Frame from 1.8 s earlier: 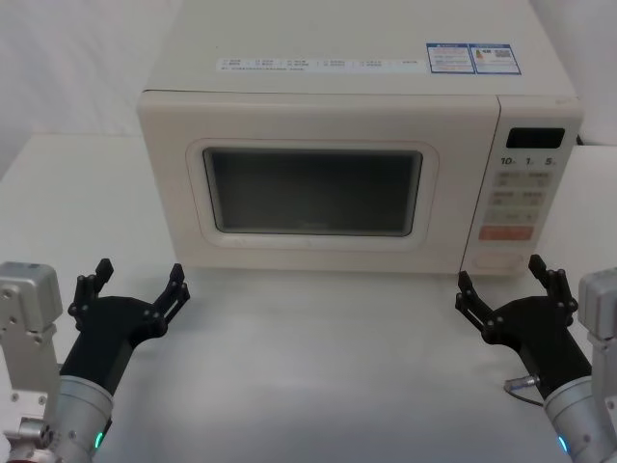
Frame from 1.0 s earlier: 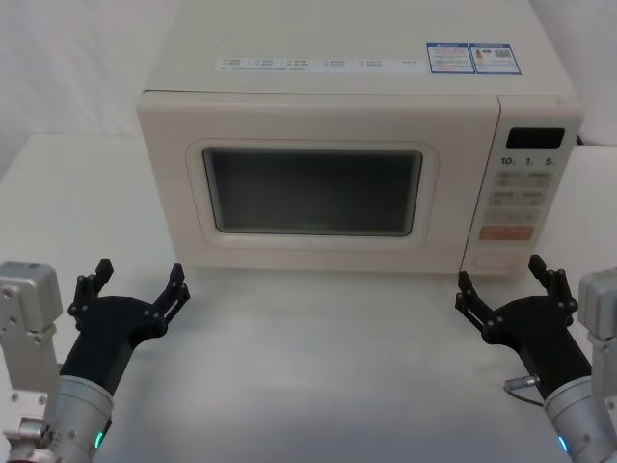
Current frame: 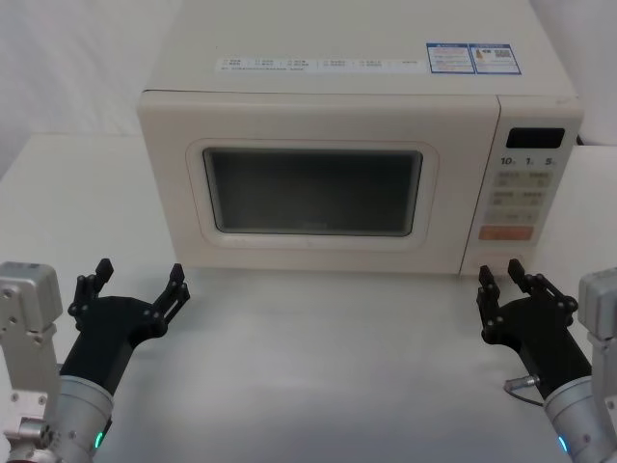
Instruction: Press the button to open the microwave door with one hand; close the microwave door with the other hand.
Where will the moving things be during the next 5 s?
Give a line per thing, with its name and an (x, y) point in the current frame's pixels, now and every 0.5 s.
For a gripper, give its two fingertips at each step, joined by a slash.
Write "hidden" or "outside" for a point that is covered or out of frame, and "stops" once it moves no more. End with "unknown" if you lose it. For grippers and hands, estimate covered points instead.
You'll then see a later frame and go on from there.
cream microwave door with dark window: (318, 180) (318, 180) (318, 180) (318, 180) (318, 180) (318, 180) (318, 180) (318, 180) (318, 187) (303, 220) (244, 260)
right gripper: (485, 268)/(513, 261) (492, 266)/(507, 263) (496, 264)/(503, 262) (493, 264)/(500, 262) (490, 268)/(496, 267) (491, 265)/(498, 264) (492, 260)/(499, 259) (491, 257)/(498, 257) (489, 253)/(497, 253) stops

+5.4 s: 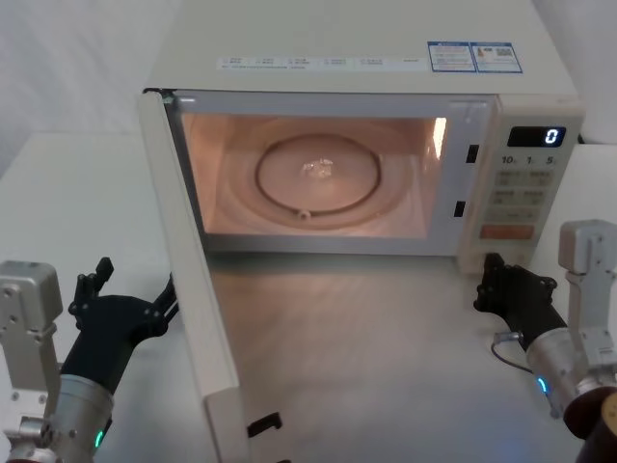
cream microwave door with dark window: (197, 291) (204, 290) (209, 289) stops
left gripper: (107, 260)/(177, 265) (107, 262)/(177, 266) (107, 262)/(177, 267) (107, 262)/(177, 267) (107, 262)/(177, 266) (107, 260)/(177, 265) (107, 258)/(177, 263) (112, 258)/(172, 263) (117, 258)/(167, 262) (124, 259)/(159, 262) (133, 260)/(143, 261)
right gripper: (490, 256)/(496, 256) (522, 256)/(530, 255) (555, 253)/(563, 252) (588, 239)/(597, 237) (590, 233)/(613, 230) (572, 233)/(615, 227) (565, 233)/(615, 226) stops

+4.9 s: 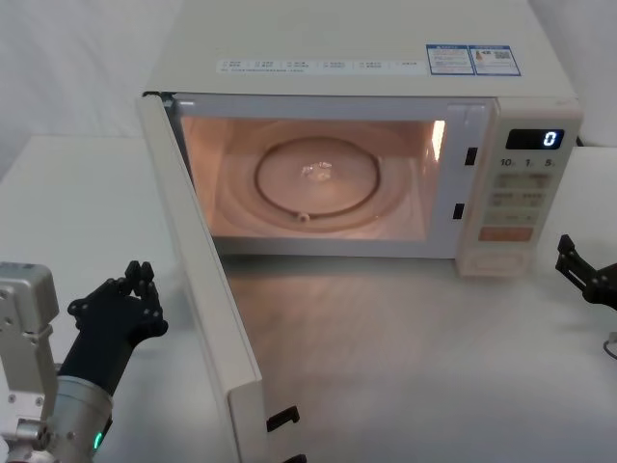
cream microwave door with dark window: (209, 289) (209, 289) (209, 289) (271, 266) (306, 234) (315, 213) (320, 196) (317, 189) (314, 182) stops
left gripper: (136, 263)/(146, 264) (123, 248)/(131, 249) (112, 201)/(121, 204) (191, 192)/(199, 196) (278, 179)/(286, 184) (328, 164)/(335, 169) (367, 149)/(374, 153) (365, 137)/(372, 142) (363, 126)/(370, 130) (374, 127)/(381, 132) (359, 157)/(366, 161)

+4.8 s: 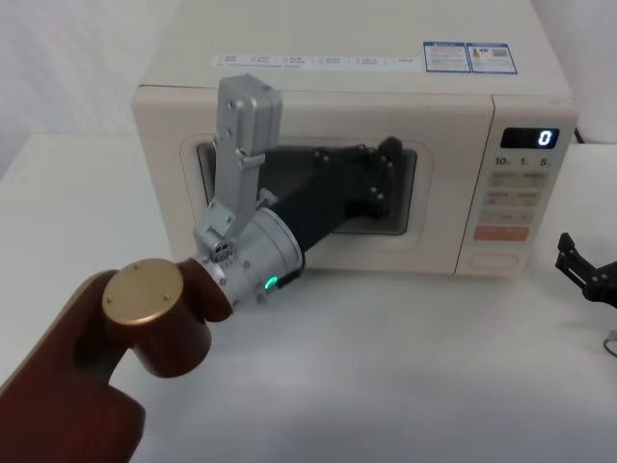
left gripper: (392, 139)/(399, 144) (309, 184)/(317, 188) (219, 229)/(227, 231) (139, 261)/(147, 262) (114, 271)/(122, 272) (119, 273)/(127, 274) (119, 275)/(126, 276) (116, 273)/(131, 274) (104, 270)/(144, 272) (92, 269)/(157, 273) (88, 270)/(159, 274)

